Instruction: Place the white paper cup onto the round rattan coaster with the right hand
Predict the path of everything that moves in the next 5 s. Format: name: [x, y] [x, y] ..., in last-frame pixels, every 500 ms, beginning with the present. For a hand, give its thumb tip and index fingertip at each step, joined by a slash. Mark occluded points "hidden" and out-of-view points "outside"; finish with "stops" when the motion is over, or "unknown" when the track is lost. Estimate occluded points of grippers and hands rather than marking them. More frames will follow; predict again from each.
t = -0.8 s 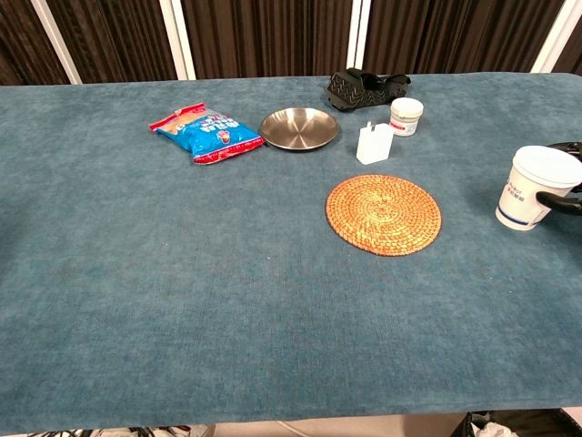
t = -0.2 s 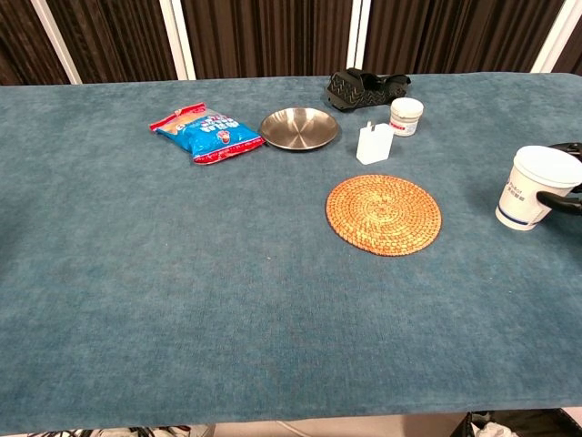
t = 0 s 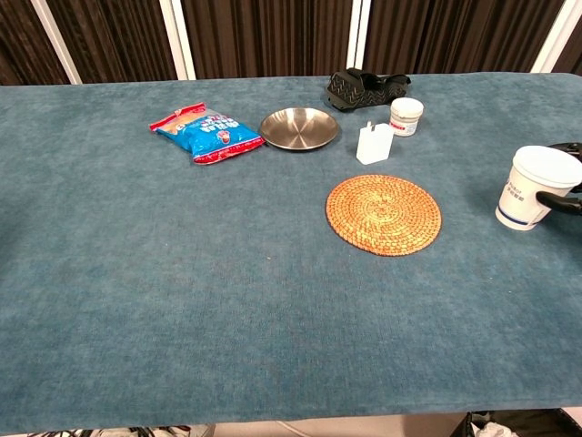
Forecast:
white paper cup: [537, 187] [535, 187] [518, 170] [490, 152] [406, 150] [386, 165] [381, 176] stops
right robot hand: [537, 196]/[544, 150] [534, 196]/[541, 150] [517, 179]/[524, 133] [490, 159]/[497, 113] [404, 154]/[411, 109] [383, 171]/[389, 126] [379, 184]/[384, 136] [385, 194]/[387, 133] outside outside outside

